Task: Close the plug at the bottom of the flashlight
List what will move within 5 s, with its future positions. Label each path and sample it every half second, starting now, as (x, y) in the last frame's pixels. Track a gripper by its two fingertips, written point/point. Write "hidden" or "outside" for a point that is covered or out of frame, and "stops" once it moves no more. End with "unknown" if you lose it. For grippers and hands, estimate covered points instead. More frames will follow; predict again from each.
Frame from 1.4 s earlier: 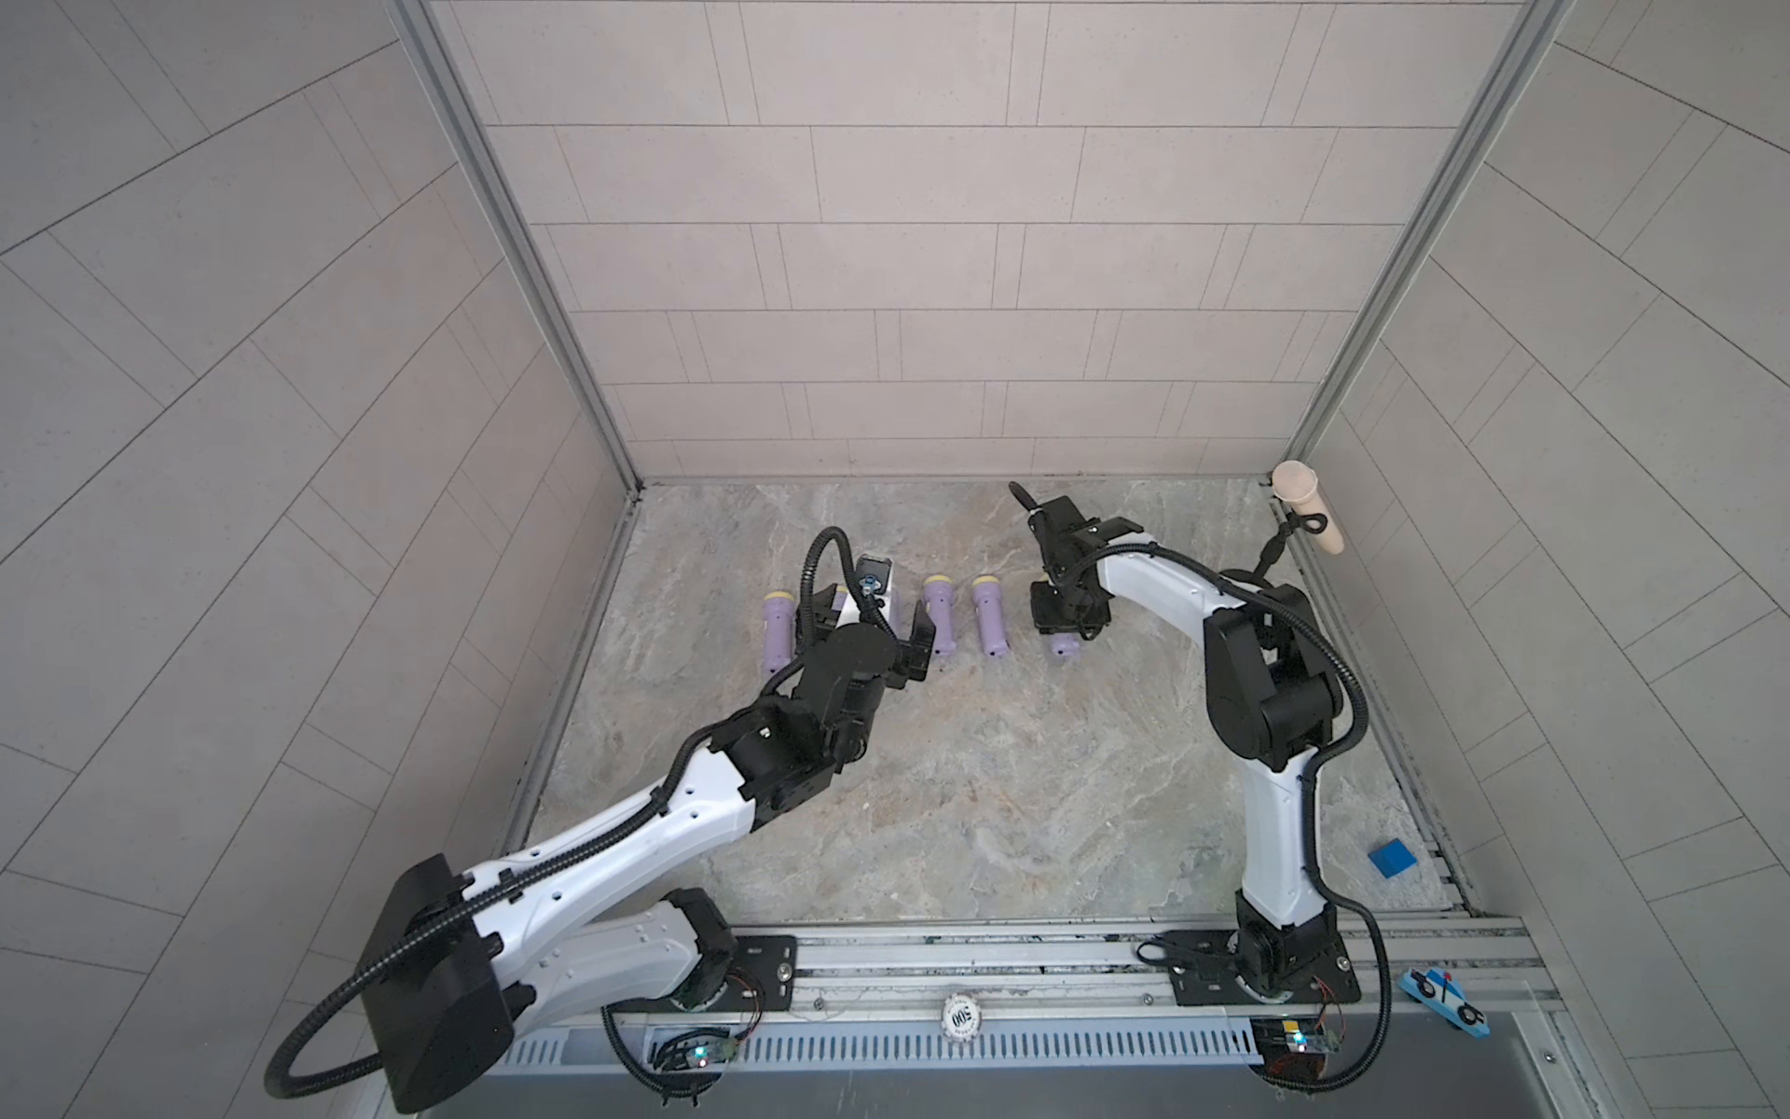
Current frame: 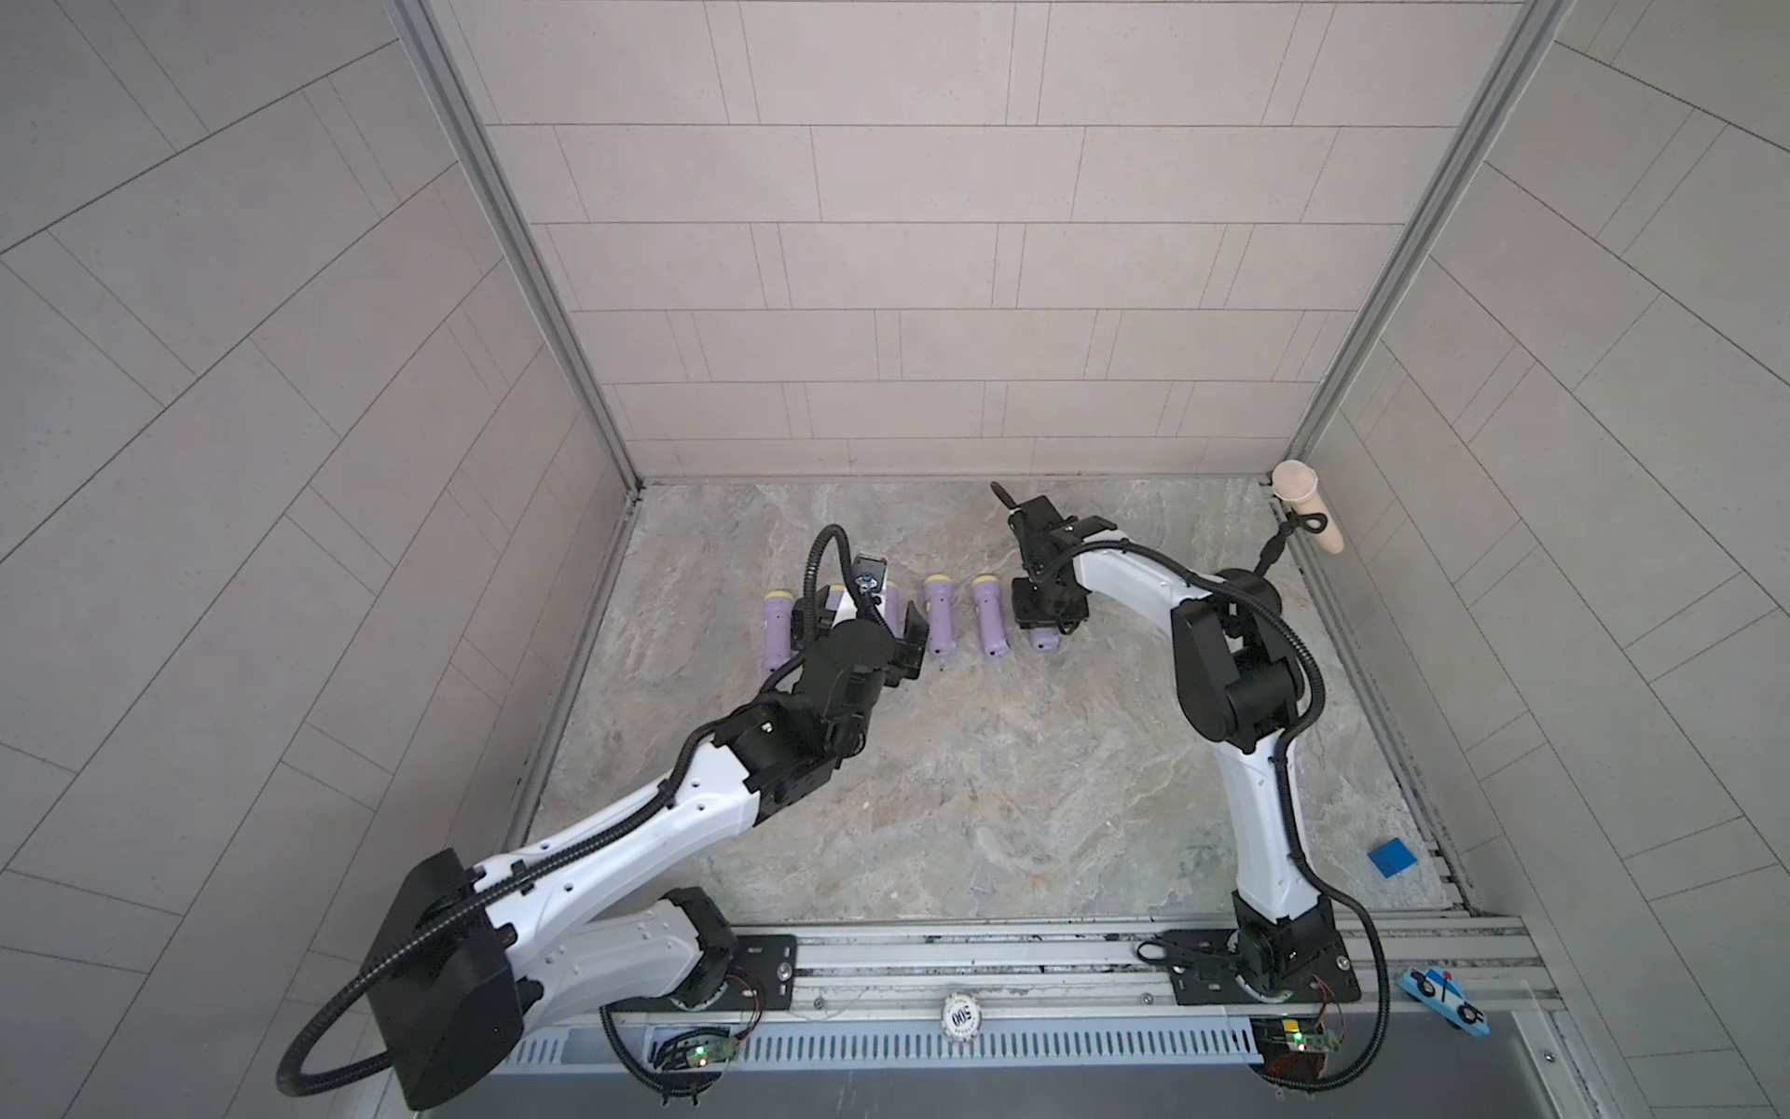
left gripper: (859, 613)/(892, 618) (858, 613)/(891, 618) (857, 613)/(890, 618) (846, 614)/(881, 618) (772, 634)/(807, 635) (722, 656)/(756, 656) (719, 655)/(753, 655) (726, 642)/(759, 642) stops
right gripper: (1032, 618)/(1057, 618) (1031, 617)/(1059, 617) (1030, 616)/(1061, 616) (1035, 601)/(1069, 601) (1101, 602)/(1134, 602) (1179, 638)/(1211, 638) stops

